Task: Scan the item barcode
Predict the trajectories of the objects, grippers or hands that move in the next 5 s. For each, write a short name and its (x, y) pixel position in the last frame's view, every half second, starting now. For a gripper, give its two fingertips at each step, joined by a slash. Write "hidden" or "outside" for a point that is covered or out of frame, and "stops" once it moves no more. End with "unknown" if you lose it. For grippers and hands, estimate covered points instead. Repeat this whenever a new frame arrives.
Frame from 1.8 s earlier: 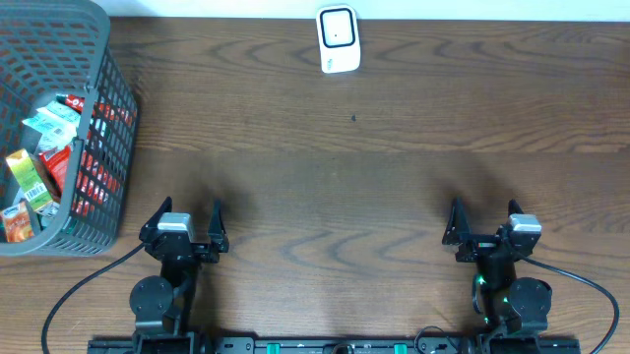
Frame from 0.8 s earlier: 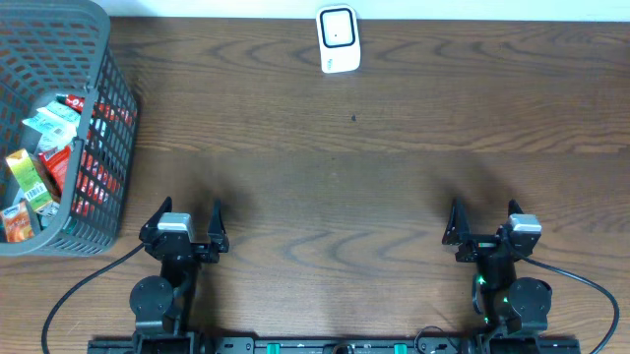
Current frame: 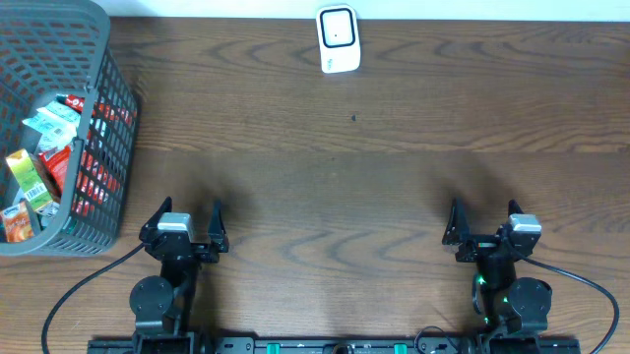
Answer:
robot's left gripper: (172, 202)/(219, 206) (172, 202)/(219, 206) (172, 202)/(219, 206) (172, 202)/(219, 206) (177, 206)/(223, 210) (175, 209)/(225, 214) (167, 118)/(228, 118) (183, 65)/(185, 64) (27, 72)/(57, 51) outside outside/(14, 128)

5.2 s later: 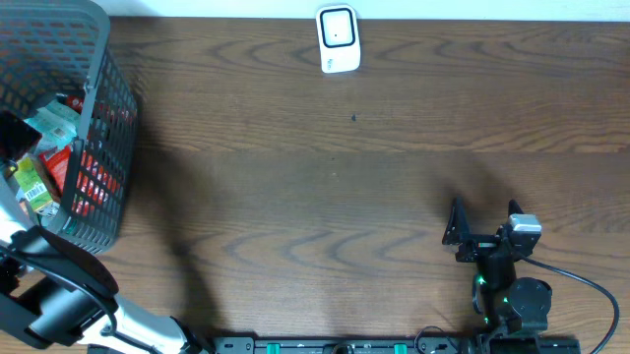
green juice carton: (31, 181) (31, 181) (31, 181) (31, 181) (33, 182) (36, 184) (36, 187) hidden hidden (10, 44) (223, 61)
robot's left gripper: outside/(13, 138) (4, 195)/(38, 164) (8, 198)/(42, 167) (16, 203)/(48, 174) (20, 198)/(40, 180) (18, 203)/(42, 182) (22, 207)/(38, 192) outside outside outside/(17, 49) (219, 64)/(241, 62)

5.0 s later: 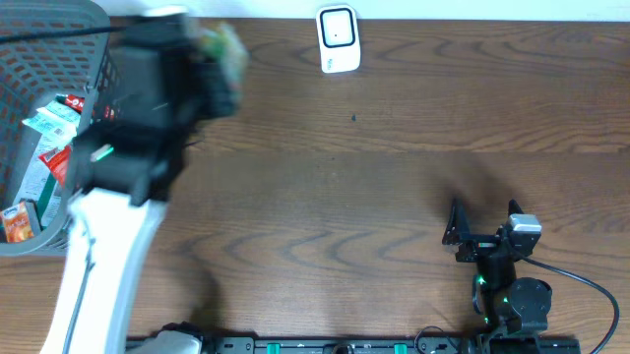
green juice carton: (223, 61) (366, 106) (400, 146) (410, 166) (409, 169) (408, 169) (413, 170) (419, 171) (424, 172) stops
robot's left gripper: (219, 64)/(241, 62) (361, 107)/(378, 111) (404, 140)/(419, 147) (389, 160)/(424, 176) (393, 166)/(425, 182) (398, 172)/(419, 182) (411, 175)/(430, 183) (421, 174)/(443, 182) (399, 141)/(432, 151) (270, 82)/(313, 76) (236, 75)/(278, 65)

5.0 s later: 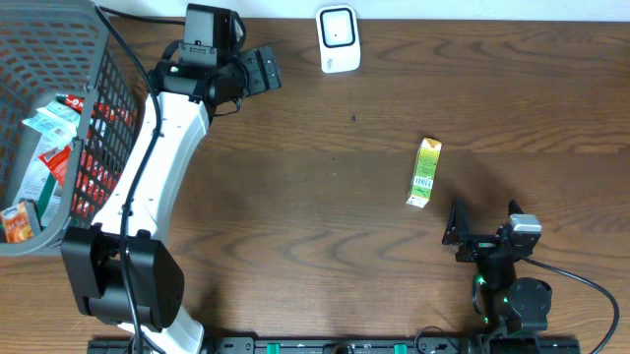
robot's left gripper: (236, 75)/(278, 65) (236, 75)/(278, 65) (236, 75)/(278, 65) (236, 75)/(278, 65) (234, 59)/(277, 49) (248, 63)/(286, 52) (51, 58)/(90, 23) outside/(21, 100) (26, 174)/(60, 139) (41, 192)/(73, 158) (50, 199)/(81, 166)

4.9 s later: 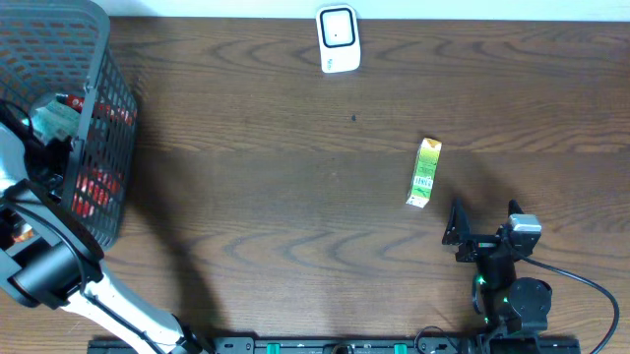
red snack bag: (79, 182) (79, 184) (73, 166) (34, 97) (143, 87) (319, 132) (358, 157) (365, 166) (364, 169) stops
robot's left gripper: (49, 198)/(80, 166) (62, 194)/(83, 172) (58, 170)/(64, 164) outside (156, 97)/(164, 93) (324, 145)/(332, 145) (340, 156)/(374, 159) (367, 160)/(376, 162) (364, 181)/(372, 183) (354, 157)/(366, 160) (337, 162)/(349, 164)

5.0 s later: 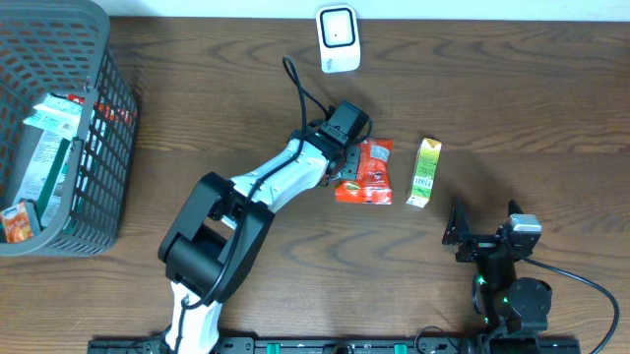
red snack bag: (364, 171) (375, 173) (388, 181) stops
robot's left gripper: (337, 162)/(349, 164) (347, 164)/(358, 167) (363, 171)/(374, 174) (368, 172)/(380, 175) (354, 166)/(371, 170) (268, 93)/(292, 94) (121, 51)/(181, 41) outside/(56, 52) outside/(7, 123) outside/(16, 170) (5, 218)/(39, 191)

